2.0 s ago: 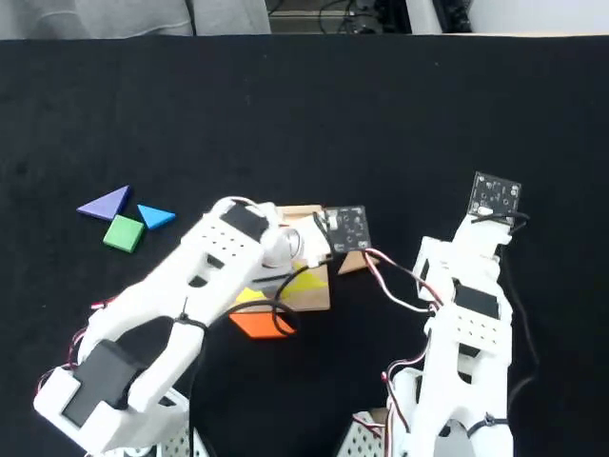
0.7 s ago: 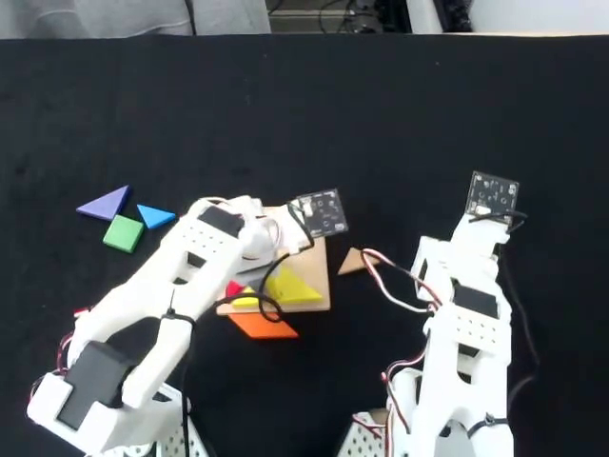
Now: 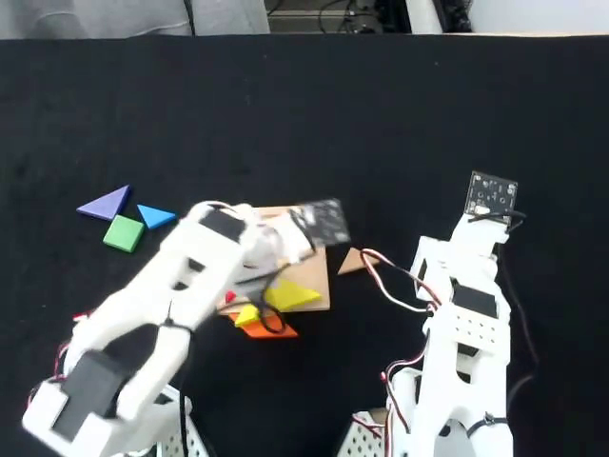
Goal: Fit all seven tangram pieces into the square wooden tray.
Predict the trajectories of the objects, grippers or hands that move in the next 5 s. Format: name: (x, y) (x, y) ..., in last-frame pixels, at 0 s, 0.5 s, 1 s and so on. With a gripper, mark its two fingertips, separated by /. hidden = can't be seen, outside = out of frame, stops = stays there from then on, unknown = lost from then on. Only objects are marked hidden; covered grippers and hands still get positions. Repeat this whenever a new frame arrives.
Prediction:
large yellow triangle: (277, 289) (276, 289) (273, 286) (273, 286) (273, 286) (273, 286) (273, 286) (273, 286) (271, 278) stops
orange parallelogram: (263, 326) (263, 326) (263, 326) (263, 326) (263, 326) (263, 326) hidden hidden (249, 328) (247, 329) (238, 331)
left gripper: (236, 325)/(224, 271) (231, 317)/(225, 272) (229, 302)/(214, 265) (269, 285)/(215, 255) (183, 276)/(112, 278) (169, 288)/(103, 291) (159, 303)/(97, 306) stops
right gripper: (442, 277)/(456, 281) (442, 277)/(456, 281) (442, 277)/(456, 281) (441, 276)/(454, 280) (400, 278)/(415, 277) (303, 322)/(310, 295) (266, 343)/(269, 312) (259, 343)/(259, 312) (255, 340)/(254, 306) (257, 338)/(256, 306) (268, 332)/(267, 306)

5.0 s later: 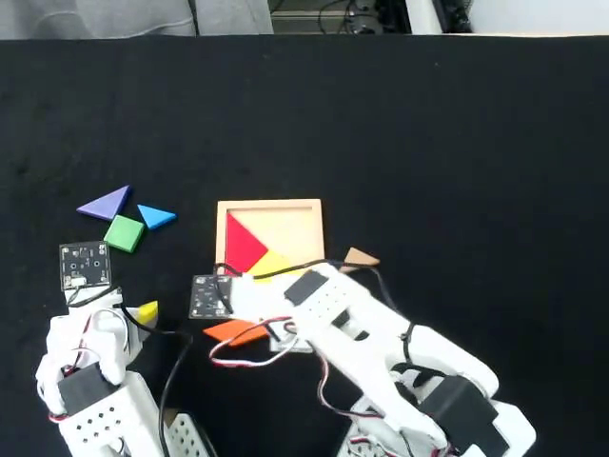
orange parallelogram: (238, 331) (239, 330) (238, 330) hidden (246, 304) (358, 210) (361, 192) (386, 203) (383, 208) (387, 206) (390, 204)
left gripper: (157, 302)/(96, 307) (146, 304)/(87, 315) (114, 315)/(61, 341) (111, 318)/(60, 344) (111, 318)/(60, 344) (147, 308)/(87, 318) (185, 306)/(121, 303) stops
right gripper: (268, 332)/(267, 306) (268, 332)/(268, 306) (236, 344)/(232, 312) (230, 336)/(225, 313) (247, 315)/(248, 291) (347, 217)/(371, 208) (350, 195)/(374, 190) (375, 204)/(398, 200) (372, 208)/(396, 203) (376, 208)/(399, 202) (380, 208)/(402, 202)

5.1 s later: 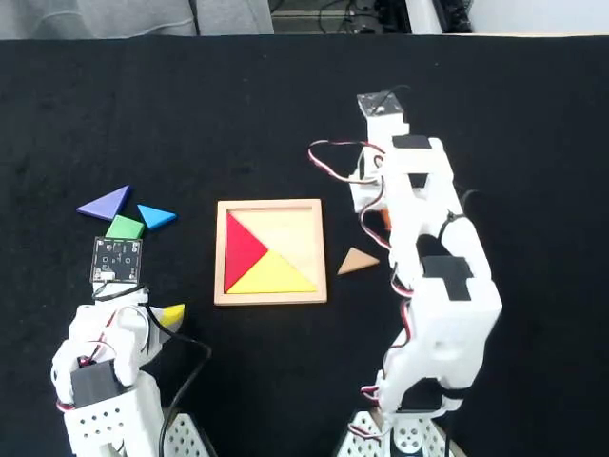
orange parallelogram: (391, 204) (397, 204) (400, 205) (389, 206) (352, 218) (301, 238) (302, 248) (302, 253) (302, 256) stops
right gripper: (381, 208)/(402, 202) (385, 209)/(408, 203) (388, 208)/(411, 203) (379, 207)/(401, 202) (341, 219)/(365, 215) (290, 239)/(314, 237) (291, 246)/(315, 246) (290, 249)/(315, 248) (288, 248)/(315, 245) (284, 247)/(300, 239) (291, 254)/(305, 246)

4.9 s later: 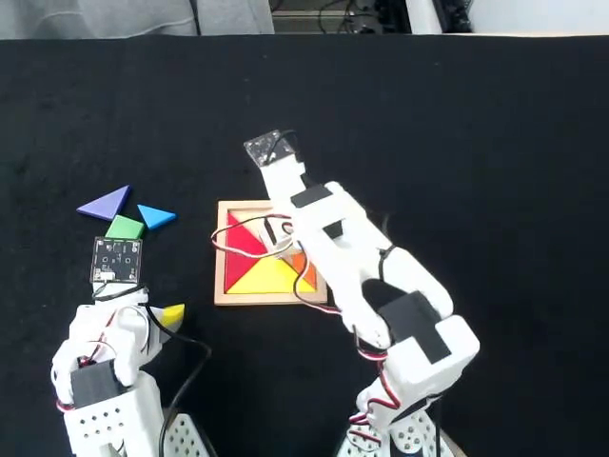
right gripper: (288, 255)/(303, 248) (301, 248)/(316, 241) (358, 248)/(372, 244) (368, 258)/(382, 253) (369, 248)/(384, 243) (363, 251)/(382, 246) (354, 269)/(379, 265) (341, 262)/(370, 264) (337, 250)/(367, 253) (328, 252)/(361, 254) (335, 251)/(361, 254)

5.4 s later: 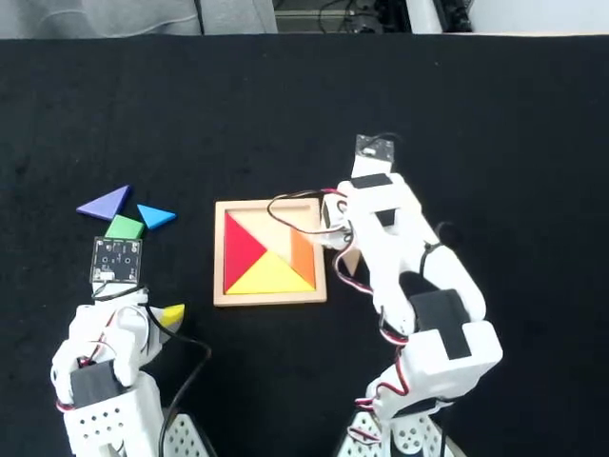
small tan triangle: (352, 255) (349, 249) (278, 235) (282, 249) (282, 251) stops
right gripper: (341, 250)/(362, 253) (339, 244)/(359, 247) (269, 236)/(288, 228) (272, 248)/(291, 241) (272, 246)/(290, 239) (270, 242)/(287, 236) (286, 237)/(302, 233) (324, 220)/(343, 219) (360, 215)/(379, 218) (369, 217)/(388, 221) (370, 218)/(389, 222)

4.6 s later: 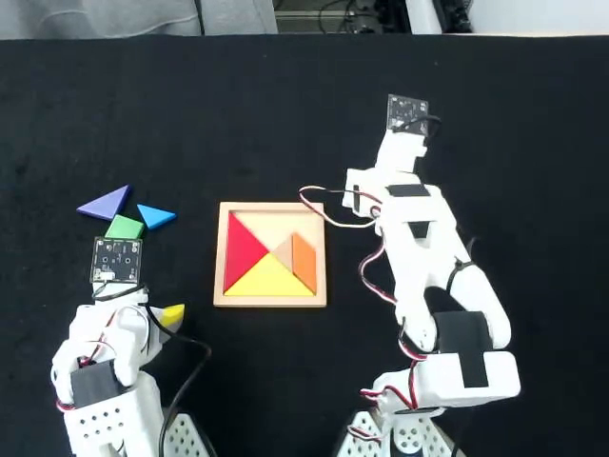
left gripper: (185, 306)/(121, 303) (185, 306)/(121, 303) (185, 306)/(121, 303) (185, 306)/(121, 303) (185, 306)/(121, 303) (185, 306)/(121, 303) (185, 306)/(121, 303) (185, 306)/(121, 303) (183, 298)/(117, 296) (167, 256)/(91, 257) (130, 208)/(42, 217)

